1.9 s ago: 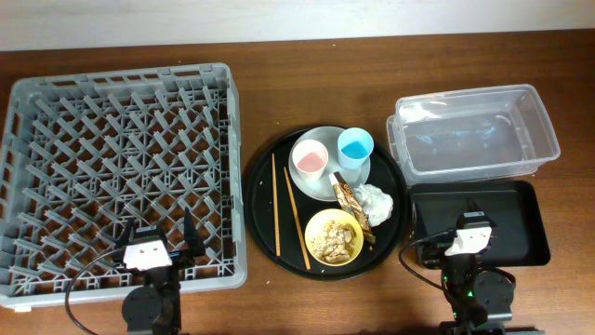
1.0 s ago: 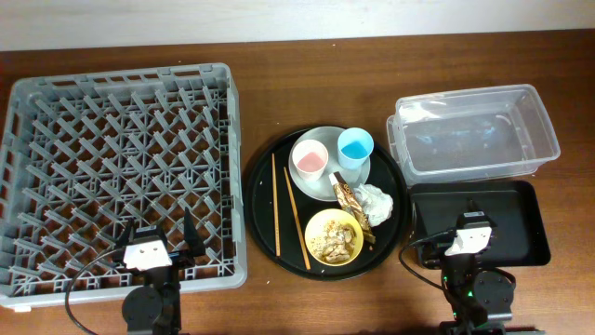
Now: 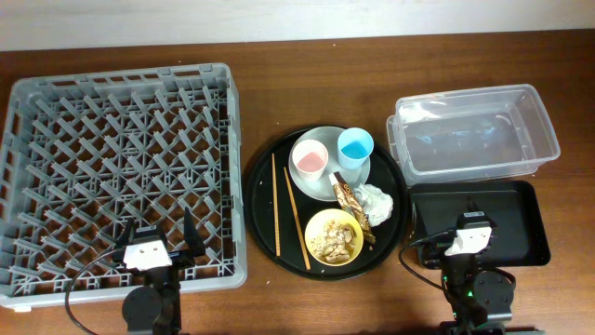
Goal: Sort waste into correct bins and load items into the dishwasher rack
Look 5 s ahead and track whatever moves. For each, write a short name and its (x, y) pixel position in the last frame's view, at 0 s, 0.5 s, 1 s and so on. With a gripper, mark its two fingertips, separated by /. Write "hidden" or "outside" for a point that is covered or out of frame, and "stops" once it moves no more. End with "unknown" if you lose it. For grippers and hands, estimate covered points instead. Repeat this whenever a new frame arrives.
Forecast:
robot's left gripper: (134, 219)/(185, 210) (134, 219)/(185, 210) (134, 219)/(185, 210) (134, 219)/(184, 210) (146, 214)/(197, 211) (155, 170)/(210, 181) (233, 175)/(253, 176) (253, 190)/(271, 191) (271, 197)/(286, 198) (272, 200)/(284, 200) (273, 204)/(281, 204)

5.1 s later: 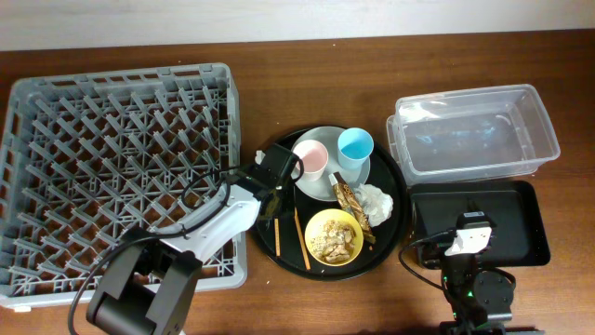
wooden chopstick: (275, 205) (278, 203) (284, 181) (215, 160) (215, 174) (218, 181) stops
wooden chopstick: (297, 218) (297, 218) (297, 218) (297, 218) (297, 218) (297, 218) (297, 218) (296, 217) (294, 221) (290, 232) (276, 226)
robot's left gripper: (272, 205)/(281, 205) (277, 206)/(282, 206) (283, 178)/(283, 178) (211, 162)/(211, 162) (196, 170)/(223, 168) (270, 180)/(289, 180) (289, 208)/(297, 207) (292, 208)/(299, 208) (295, 206)/(295, 206) (236, 151)/(236, 151) (240, 177)/(263, 181)

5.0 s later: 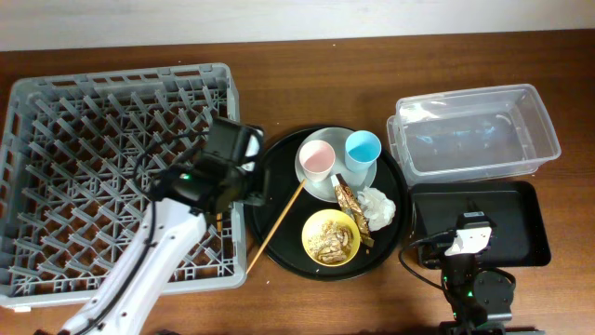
wooden chopstick: (276, 226) (276, 226) (276, 226) (275, 225) (250, 170) (238, 172) (228, 173) stops
robot's left gripper: (240, 177)/(263, 181) (270, 210)/(286, 219) (279, 222)/(284, 224) (280, 221)/(280, 221) (252, 163)/(252, 163) (226, 154)/(228, 154) (200, 162)/(239, 160) (192, 156)/(243, 152) (184, 156)/(234, 149) stops

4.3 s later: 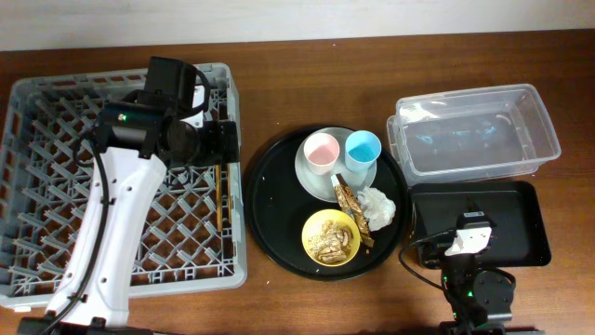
crumpled white napkin: (376, 207) (376, 207) (376, 207) (376, 207) (376, 207) (376, 207) (376, 207) (376, 209) (405, 188) (435, 167) (463, 147)
gold foil wrapper: (352, 210) (352, 210) (352, 210) (352, 210) (352, 210) (352, 210) (352, 210) (351, 223) stops
robot's right gripper: (417, 205)/(465, 200) (417, 205)/(465, 200) (417, 205)/(465, 200) (416, 206)/(464, 201) (428, 179)/(481, 179) (356, 203)/(401, 199) (348, 207)/(390, 204) (372, 210)/(372, 210) (435, 147)/(435, 147) (439, 141)/(483, 156) (356, 209)/(388, 204)

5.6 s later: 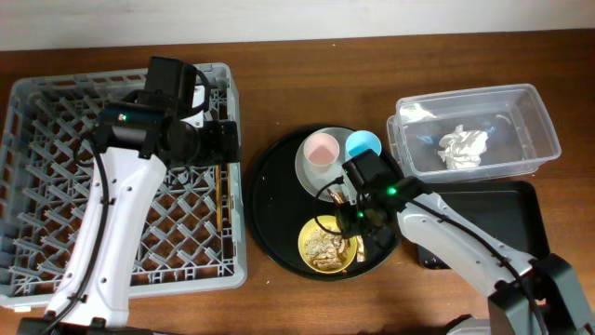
gold foil wrapper: (351, 223) (351, 223) (351, 223) (352, 226) (370, 208) (400, 175) (429, 142) (435, 136) stops
yellow bowl: (327, 244) (327, 244) (327, 244) (327, 244) (327, 244) (327, 244) (327, 244) hidden (328, 243) (343, 225) (375, 206)
food scraps: (326, 248) (326, 248) (326, 248) (326, 248) (326, 248) (326, 248) (326, 248) hidden hidden hidden (376, 211)
blue cup: (362, 151) (362, 151) (362, 151) (362, 151) (357, 149) (349, 145) (341, 141) stops
robot's right gripper: (338, 225)/(359, 219) (339, 224)/(357, 219) (333, 209)/(354, 204) (345, 213)/(351, 211) (402, 161)/(402, 161) (473, 122)/(473, 122) (415, 141)/(441, 153) (305, 263)/(324, 246) (294, 271)/(307, 258) (308, 264)/(308, 264) (367, 201)/(367, 201)

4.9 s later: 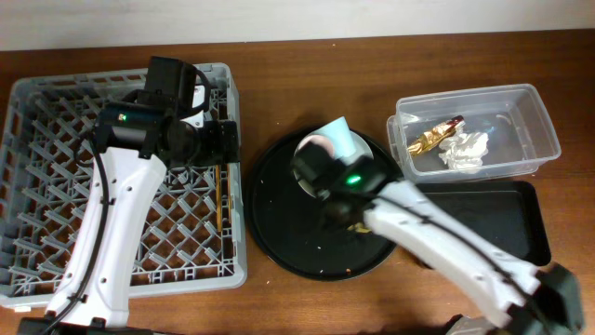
yellow bowl: (358, 207) (443, 205) (478, 205) (479, 204) (480, 196) (480, 194) (463, 180) (343, 227) (314, 239) stops
food scraps: (358, 212) (446, 209) (483, 215) (482, 224) (477, 228) stops
robot's right gripper: (342, 211)/(342, 211) (450, 180)/(450, 180) (466, 196)/(466, 196) (488, 195)/(488, 195) (494, 189)/(494, 189) (494, 189)/(494, 189) (479, 166)/(479, 167) (336, 223)/(338, 222) (305, 211)/(328, 201) (291, 169)/(309, 153) (307, 157)/(307, 157)

